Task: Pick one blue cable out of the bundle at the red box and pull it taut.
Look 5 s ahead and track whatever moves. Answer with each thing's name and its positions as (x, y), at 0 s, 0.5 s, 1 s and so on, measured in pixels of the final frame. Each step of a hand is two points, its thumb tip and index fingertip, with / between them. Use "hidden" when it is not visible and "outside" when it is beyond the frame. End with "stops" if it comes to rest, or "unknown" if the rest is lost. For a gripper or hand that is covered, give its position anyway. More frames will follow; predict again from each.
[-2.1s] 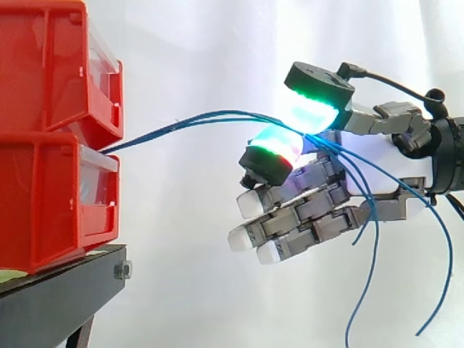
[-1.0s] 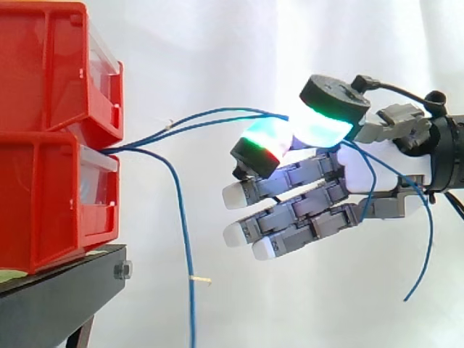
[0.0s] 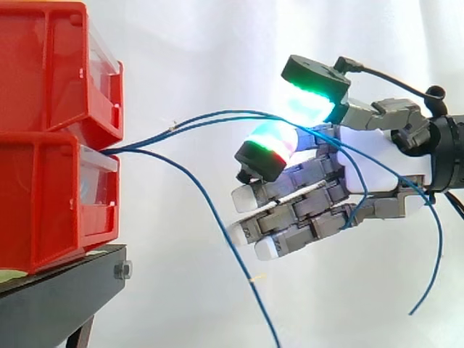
blue cable: (216, 216) (210, 213) (213, 213) (210, 215) (205, 217) (204, 217) (208, 216) (211, 215) (213, 214) (210, 216) (206, 217)
five-fingered robot hand: (302, 112)/(276, 133) (303, 113)/(277, 133) (303, 117)/(276, 134) (308, 128)/(274, 133) (314, 131)/(273, 132) (307, 111)/(273, 133) (301, 108)/(274, 133) (303, 114)/(275, 134) (304, 120)/(276, 134) (308, 126)/(275, 134) (306, 117)/(273, 132)

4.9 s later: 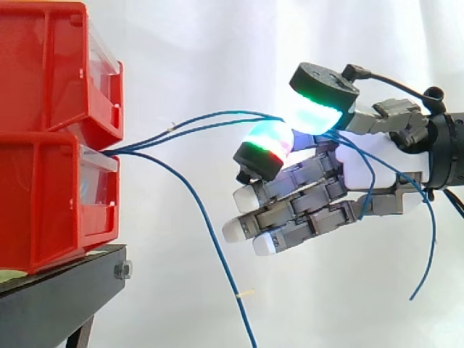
blue cable: (315, 130) (313, 127) (315, 129) (316, 131) (318, 133) (317, 133) (315, 131) (316, 131) (308, 121) (305, 117) (308, 120)
blue cable: (272, 119) (272, 117) (270, 118) (269, 118) (268, 118) (269, 118) (271, 119) (271, 121) (265, 108) (265, 106) (259, 139)
five-fingered robot hand: (308, 120)/(273, 132) (295, 104)/(273, 131) (297, 109)/(274, 132) (299, 114)/(274, 132) (301, 118)/(275, 133) (305, 119)/(274, 132) (308, 114)/(272, 133) (298, 112)/(272, 134) (291, 102)/(268, 122) (293, 102)/(266, 118) (303, 110)/(268, 121)

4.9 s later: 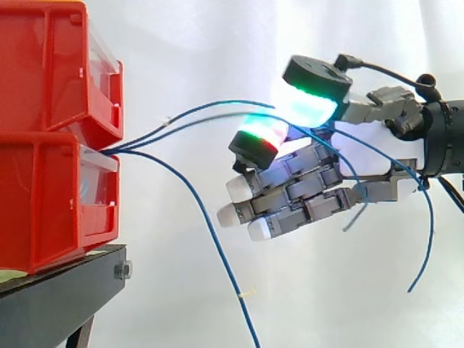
blue cable: (308, 120) (306, 120) (310, 122) (312, 124) (309, 127) (306, 129) (312, 160) (319, 198) stops
blue cable: (273, 117) (202, 228) (200, 226) stops
blue cable: (207, 217) (213, 220) (206, 218) (202, 217) (202, 217) (201, 217) (202, 217) (197, 220) stops
five-fingered robot hand: (303, 113)/(268, 122) (304, 96)/(266, 120) (293, 98)/(266, 120) (287, 100)/(266, 120) (288, 102)/(266, 120) (289, 105)/(267, 122) (296, 138)/(276, 156) (307, 183)/(291, 199) stops

